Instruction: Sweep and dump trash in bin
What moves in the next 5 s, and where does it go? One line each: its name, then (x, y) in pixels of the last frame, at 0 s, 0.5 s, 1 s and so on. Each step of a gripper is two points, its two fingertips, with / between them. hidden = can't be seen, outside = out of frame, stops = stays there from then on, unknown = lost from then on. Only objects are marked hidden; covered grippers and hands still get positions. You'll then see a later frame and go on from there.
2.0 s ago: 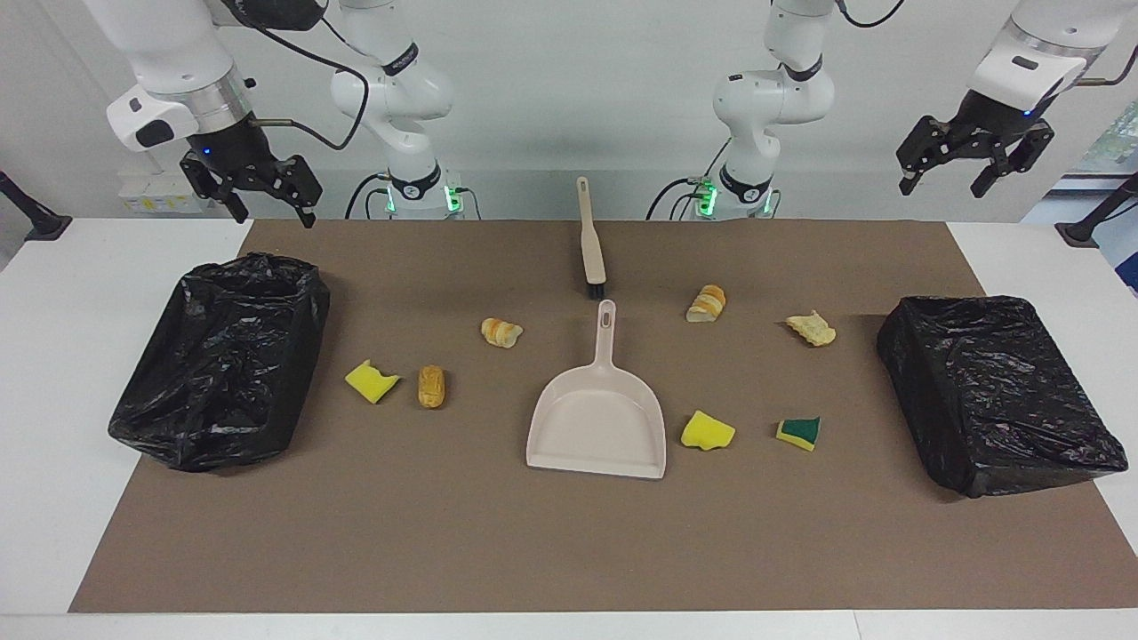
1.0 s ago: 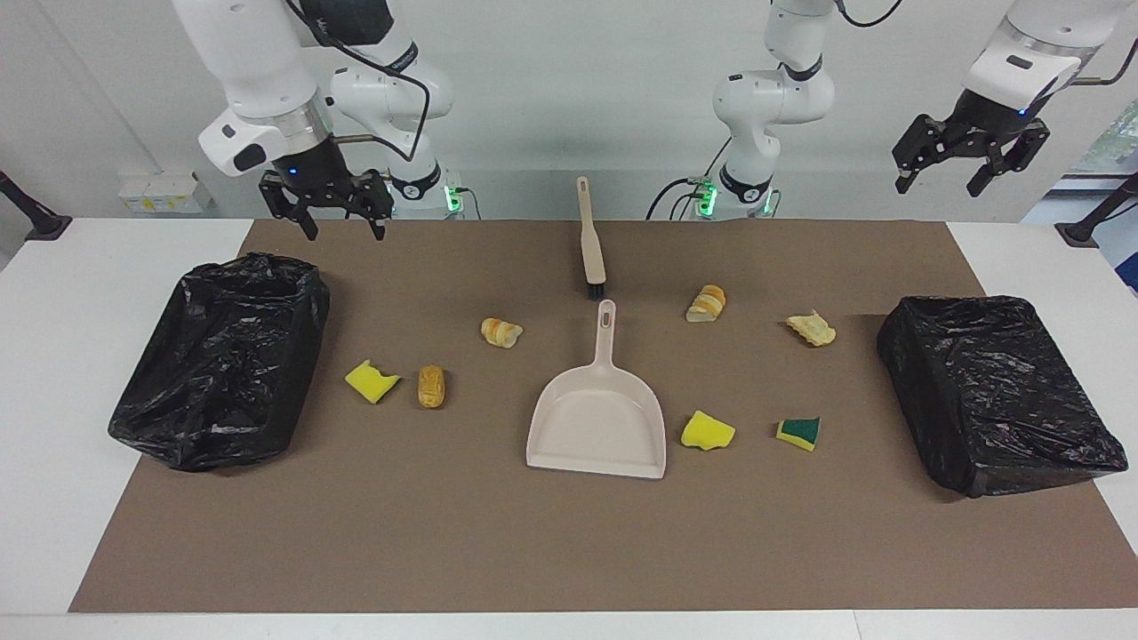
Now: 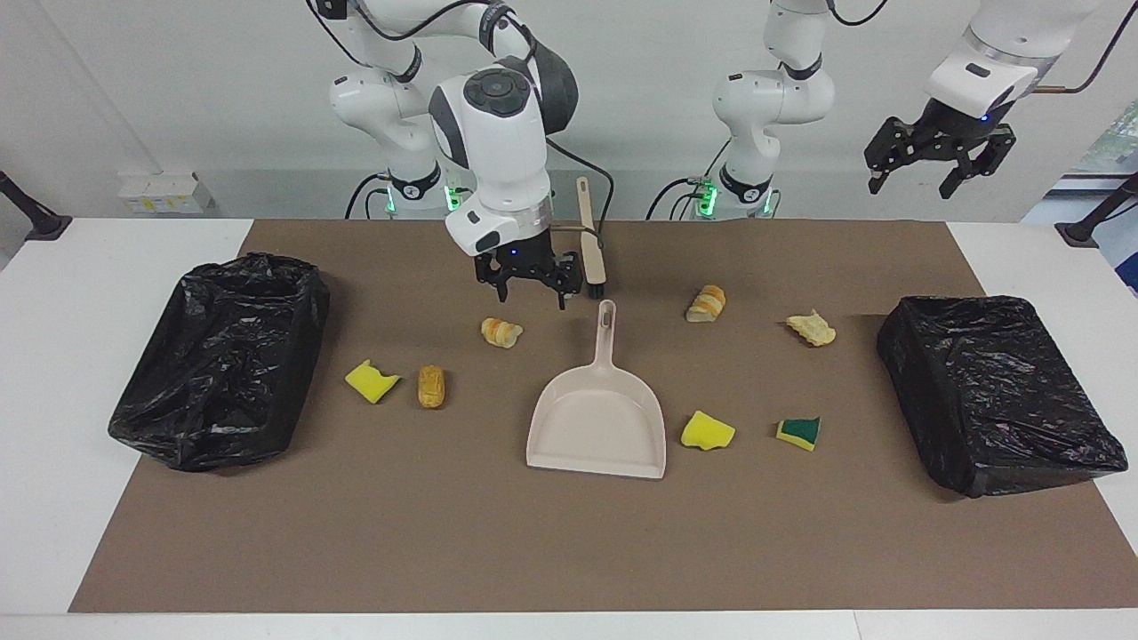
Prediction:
beige dustpan: (597, 412) (597, 412) (597, 412) (597, 412) (606, 411) (606, 418) (569, 425) (519, 419) (495, 399) (497, 381) (517, 370)
beige hand brush: (590, 242) hidden hidden hidden hidden hidden hidden (590, 242) (590, 242) (590, 243) (607, 258)
robot's left gripper: (878, 189)/(944, 193) (843, 191)/(907, 197) (756, 164)/(810, 175) (726, 158)/(777, 168) (708, 168)/(757, 176) (696, 175)/(745, 182) (668, 178)/(715, 187) (615, 181)/(659, 187) (577, 210)/(618, 212) (568, 210)/(599, 211) (583, 220)/(594, 220)
robot's right gripper: (505, 299)/(560, 306) (551, 317)/(602, 326) (577, 336)/(625, 343) (584, 343)/(618, 347) (588, 339)/(618, 339) (595, 339)/(611, 338) (518, 358)/(535, 351) (436, 364)/(449, 351) (410, 368)/(418, 353) (417, 361)/(422, 345) (438, 359)/(441, 343)

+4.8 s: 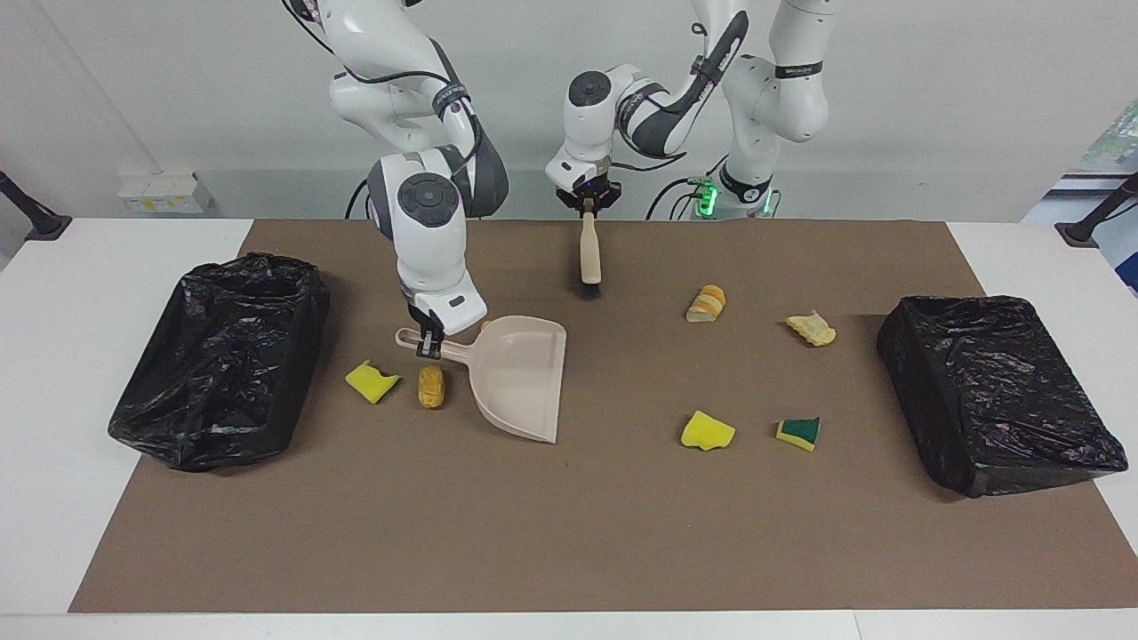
beige dustpan: (507, 373) (531, 366) (557, 360) (578, 356) stops
beige hand brush: (589, 244) (633, 280) (689, 320) (771, 370) (834, 412) (847, 420) (841, 418) (797, 379) (764, 354) (769, 380) (768, 401)
green and yellow sponge: (798, 432) (798, 432) (798, 432) (798, 432) (798, 432) (798, 431) (792, 426) (756, 388) (725, 365) (734, 406) (736, 425)
robot's left gripper: (579, 216)/(591, 216) (599, 228)/(611, 228) (687, 280)/(700, 282) (789, 328)/(803, 334) (856, 378)/(870, 387) (897, 401)/(910, 411) (878, 393)/(888, 404) (834, 351)/(843, 362) (806, 315)/(816, 325) (812, 344)/(822, 355) (810, 383)/(820, 394)
robot's right gripper: (433, 357)/(437, 342) (447, 359)/(450, 344) (494, 347)/(495, 333) (511, 347)/(512, 333) stops

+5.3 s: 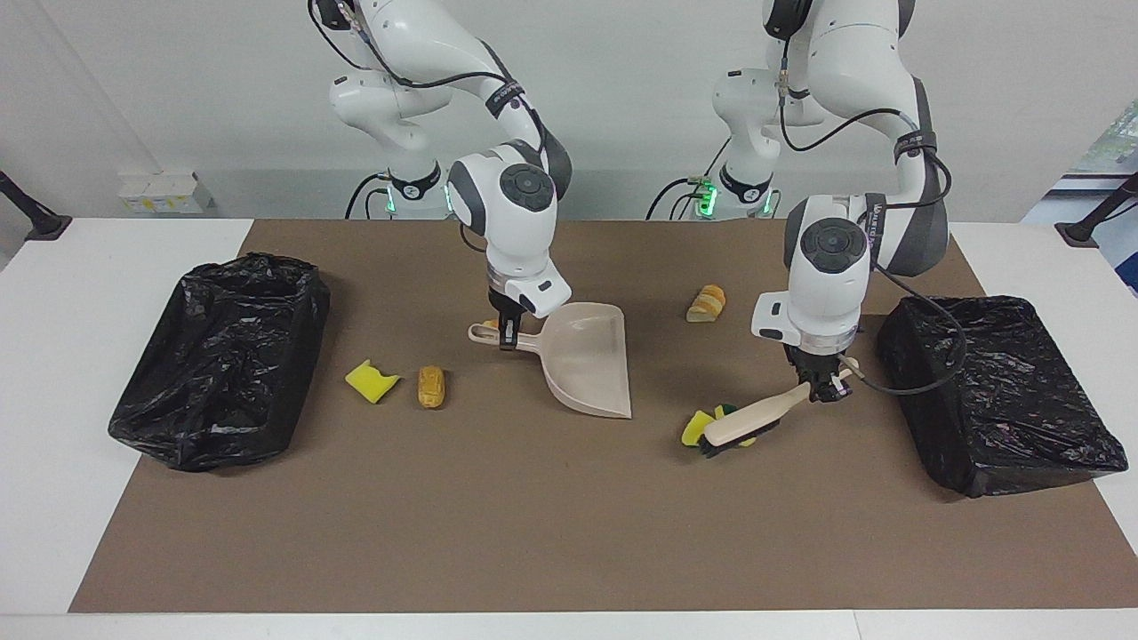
beige hand brush: (765, 412) (751, 394) (744, 341) (747, 305) (748, 308) (740, 334) (725, 304) (729, 272) (761, 272) (800, 280) (844, 284)
yellow sponge: (706, 428) (698, 411) (688, 361) (693, 333) (679, 344) (643, 377) (648, 403) stops
green and yellow sponge: (734, 425) (724, 410) (713, 358) (718, 330) (716, 338) (703, 366) (693, 344) (692, 319) stops
robot's left gripper: (807, 387)/(816, 398) (787, 379)/(795, 390) (785, 316)/(792, 327) (790, 277)/(799, 287) (795, 277)/(804, 287) (781, 317)/(790, 326) (763, 289)/(770, 299) (764, 248)/(770, 258) (800, 244)/(809, 253) (827, 237)/(840, 244) (851, 232)/(866, 232)

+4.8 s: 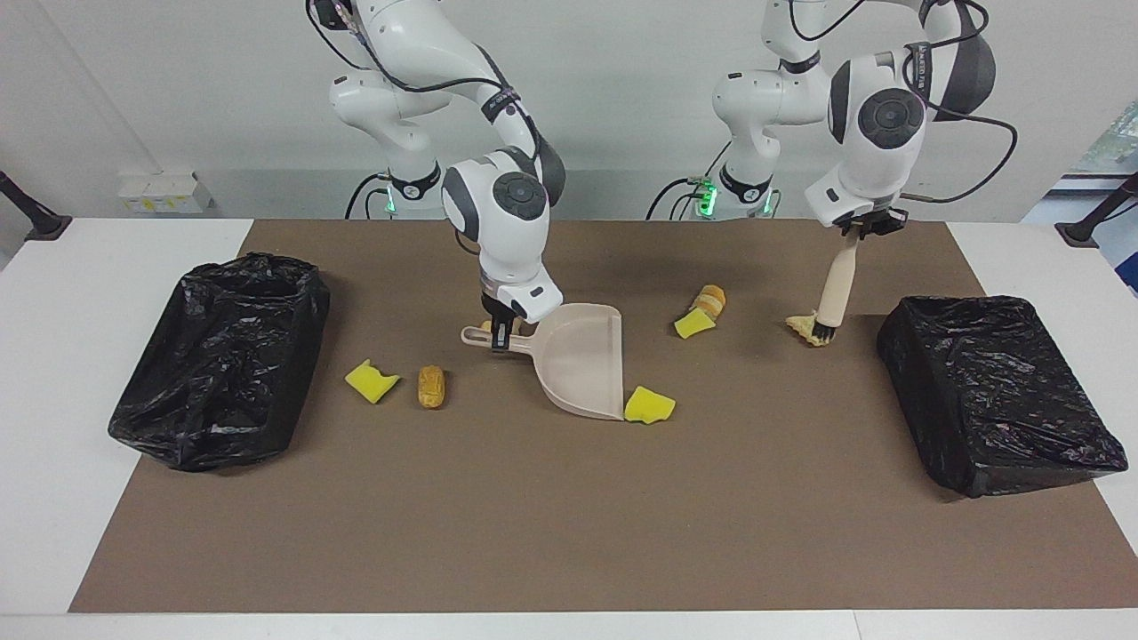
beige hand brush: (837, 284) (853, 283) (833, 293) (803, 299) (746, 303) (727, 299) (746, 274) (745, 283) (723, 297) (698, 309) (662, 306)
yellow sponge: (649, 405) (649, 405) (652, 402) (664, 396) stops
green and yellow sponge: (693, 324) (693, 324) (693, 324) (693, 324) (693, 324) (693, 324) (693, 324) (692, 325) (683, 334) (657, 346) (623, 349)
striped croissant piece: (708, 304) (708, 304) (708, 304) (708, 304) (708, 304) (708, 304) (708, 304) (706, 305) (693, 313) (670, 325) (636, 326)
pale torn pastry piece: (811, 329) (811, 329) (811, 329) (797, 332) (740, 342) (709, 345) (713, 345) (713, 345) (712, 346) (686, 358) (650, 363)
robot's left gripper: (848, 232)/(862, 235) (839, 235)/(853, 233) (810, 247)/(823, 244) (776, 256)/(788, 252) (717, 267)/(729, 264) (706, 254)/(718, 252) (717, 229)/(728, 224) (705, 251)/(714, 244) (688, 270)/(698, 265) (677, 280)/(688, 277) (647, 276)/(659, 276)

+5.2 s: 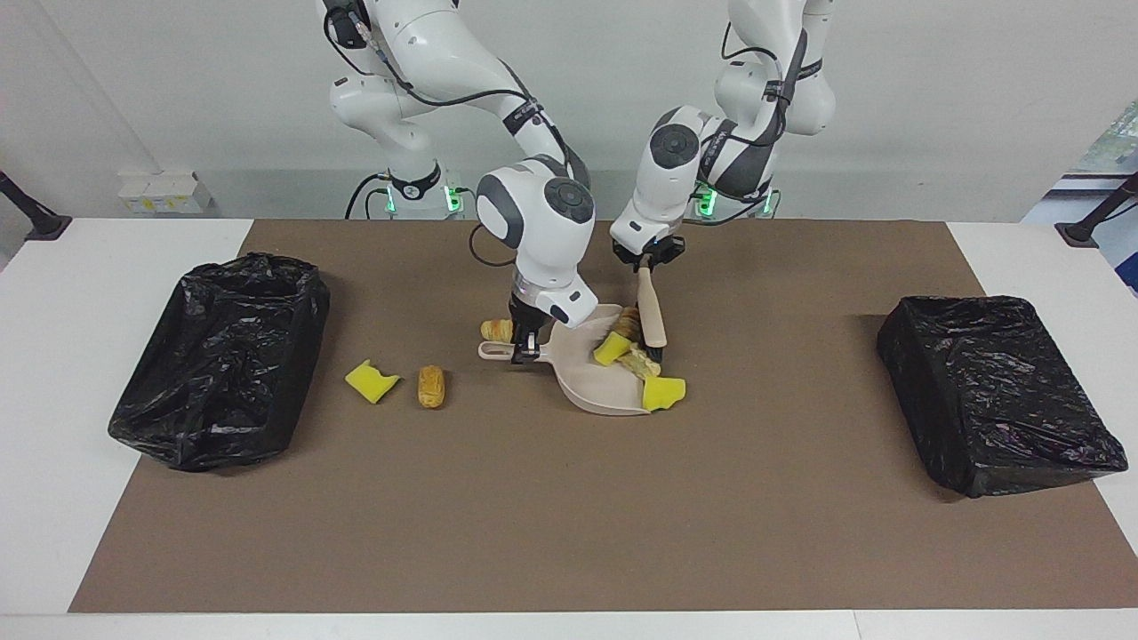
beige dustpan: (585, 357) (582, 359) (581, 359) (581, 359) (581, 359) (580, 360) (577, 361) (563, 367) (531, 371) (468, 365) (358, 353)
beige hand brush: (649, 302) (623, 299) (682, 332) (721, 371) (708, 376) (676, 355) (647, 327) (653, 314) (660, 295) (623, 272) (598, 237)
yellow sponge: (663, 393) (663, 393) (662, 393) (663, 393) (656, 388) (634, 377) (606, 374) (594, 387) (565, 392) (503, 387) (387, 376)
green and yellow sponge: (612, 348) (577, 352) (571, 352) (571, 352) (571, 352) (570, 352) (567, 352) (553, 358) (524, 361) (463, 351) (354, 338)
striped croissant piece: (624, 325) (604, 333) (598, 334) (597, 334) (597, 334) (597, 334) (595, 335) (582, 342) (555, 345) (499, 335) (393, 323)
pale torn pastry piece: (638, 363) (603, 378) (597, 380) (597, 380) (597, 380) (592, 381) (576, 384) (559, 391) (527, 397) (463, 391) (347, 380)
robot's left gripper: (632, 270)/(644, 270) (602, 261)/(614, 262) (672, 297)/(685, 298) (731, 333)/(744, 338) (724, 341)/(736, 347) (684, 310)/(695, 315) (647, 288)/(660, 291) (648, 269)/(660, 271) (652, 254)/(664, 254) (612, 239)/(624, 237) (579, 202)/(590, 202)
robot's right gripper: (517, 363)/(516, 349) (514, 364)/(512, 350) (512, 365)/(511, 351) (512, 365)/(511, 351) (512, 365)/(511, 351) (512, 365)/(511, 351) (507, 366)/(507, 352) (492, 371)/(493, 357) (458, 377)/(459, 362) (384, 368)/(387, 351) (263, 348)/(270, 331)

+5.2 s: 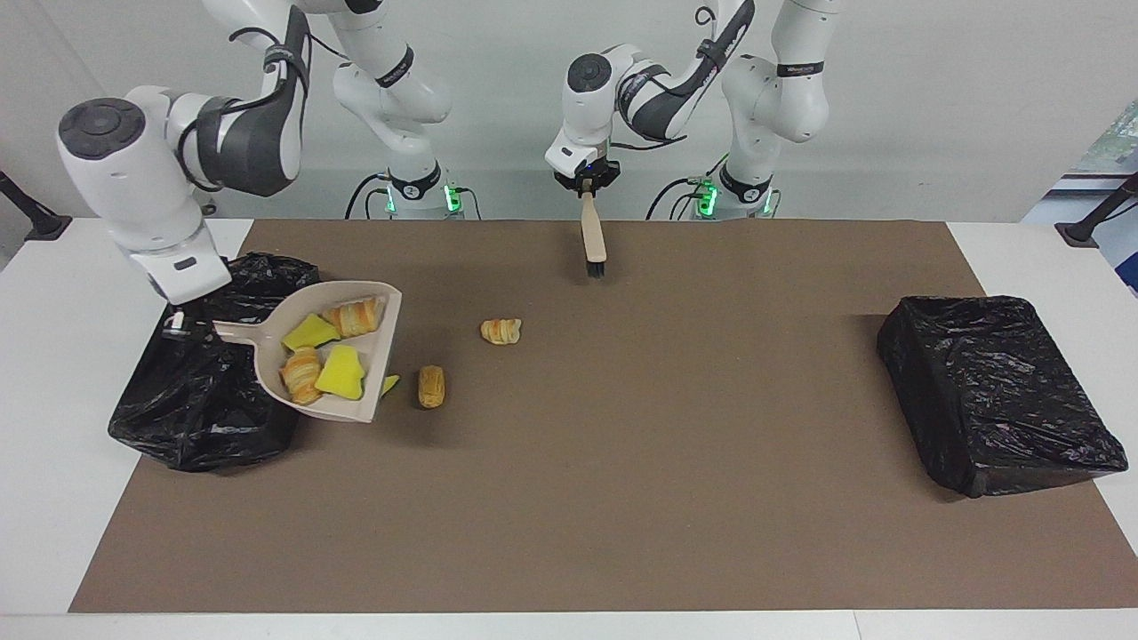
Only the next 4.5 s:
beige dustpan: (316, 348) (220, 333) (176, 320) (173, 314) (155, 289) (201, 296) (305, 338) (412, 375) (487, 388) (563, 388)
yellow sponge: (341, 372) (238, 361) (201, 356) (231, 366) (267, 364) (267, 364) hidden (267, 364) stops
green and yellow sponge: (311, 332) (216, 318) (177, 305) (207, 319) (249, 338) (249, 338) hidden (249, 338) stops
striped croissant piece: (352, 318) (260, 307) (223, 301) (246, 315) (265, 320) (265, 320) hidden (265, 320) stops
pale torn pastry piece: (302, 375) (201, 357) (161, 346) (194, 360) (240, 373) stops
robot's left gripper: (577, 195)/(588, 194) (569, 192)/(580, 192) (570, 198)/(580, 197) (569, 203)/(585, 203) (570, 218)/(611, 218) (627, 243)/(673, 244) (692, 249)/(742, 254) (775, 238)/(832, 246) (834, 230)/(895, 238) (858, 240)/(923, 248)
robot's right gripper: (214, 342)/(222, 325) (104, 313)/(115, 298) (58, 291)/(69, 275) (74, 285)/(83, 268) (21, 234)/(31, 216) (88, 256)/(99, 240) (209, 297)/(223, 283) (341, 314)/(357, 304) (452, 311)/(469, 307) (544, 311)/(561, 311)

